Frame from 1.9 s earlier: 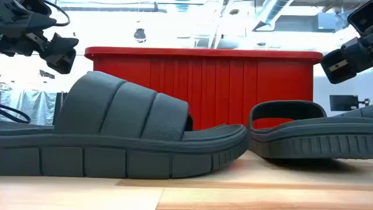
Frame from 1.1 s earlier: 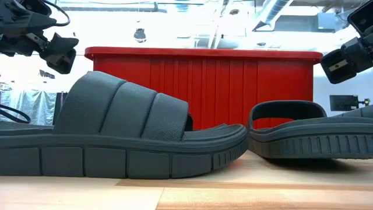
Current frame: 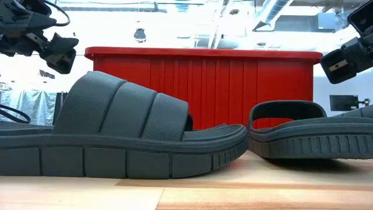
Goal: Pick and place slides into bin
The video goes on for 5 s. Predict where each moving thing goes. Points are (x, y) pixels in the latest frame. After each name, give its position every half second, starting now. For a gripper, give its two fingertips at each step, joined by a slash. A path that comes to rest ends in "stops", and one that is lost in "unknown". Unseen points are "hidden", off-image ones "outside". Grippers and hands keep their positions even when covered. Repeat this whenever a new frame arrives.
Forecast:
robot's left gripper: (76, 42)/(55, 25) (76, 42)/(55, 25) (82, 44)/(68, 23) outside outside (63, 43)/(33, 36) (73, 82)/(45, 87) (81, 108)/(54, 121) (81, 127)/(54, 142) (86, 125)/(56, 141) (90, 129)/(70, 140)

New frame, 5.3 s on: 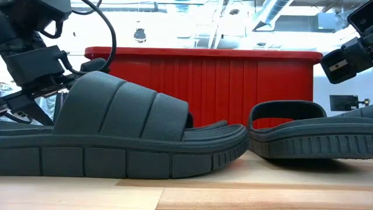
dark gray slide sandal: (135, 134) (135, 131) (142, 120) (148, 63) (153, 0) hidden (156, 0) (159, 20) (153, 45) hidden hidden
robot's left gripper: (84, 132)/(66, 141) (80, 133)/(75, 136) (80, 116)/(75, 118) (97, 65)/(94, 67) outside outside outside (142, 16)/(142, 16) (142, 36)/(143, 36) (145, 51)/(145, 51) (141, 63)/(142, 63)

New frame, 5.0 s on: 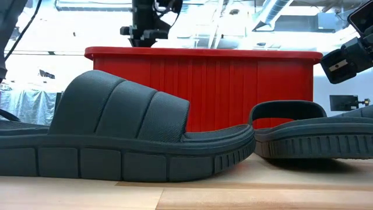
robot's left gripper: (141, 63)/(142, 63) (142, 79)/(143, 80) (139, 88)/(139, 88) (137, 90)/(138, 91) (140, 91)/(141, 92) (134, 96)/(135, 97) (132, 100)/(133, 101) (133, 100)/(134, 101) (133, 100)/(136, 103) (132, 100)/(136, 103) (141, 89)/(144, 91)

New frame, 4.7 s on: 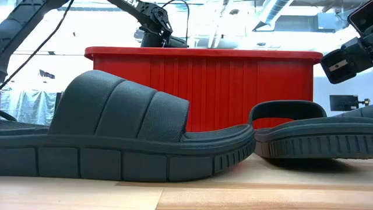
robot's left gripper: (132, 100)/(135, 102) (149, 75)/(153, 77) (157, 26)/(160, 23) outside outside outside (41, 20)/outside outside outside outside outside

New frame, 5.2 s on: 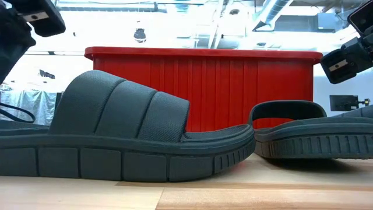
dark gray slide sandal: (105, 139) (105, 139) (105, 139) (107, 139) (109, 136) (107, 133) (111, 132) (117, 133) (124, 106) (131, 41) (160, 0)

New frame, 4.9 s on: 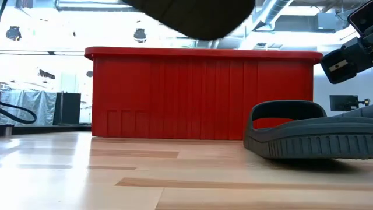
dark gray slide sandal: (160, 0) hidden hidden hidden hidden (182, 45) (182, 61) hidden hidden hidden hidden
robot's left gripper: outside outside outside outside outside (167, 19)/(167, 19) (170, 31)/(170, 31) (173, 50)/(173, 50) (171, 61)/(171, 61) (167, 78)/(167, 78) (164, 91)/(164, 91)

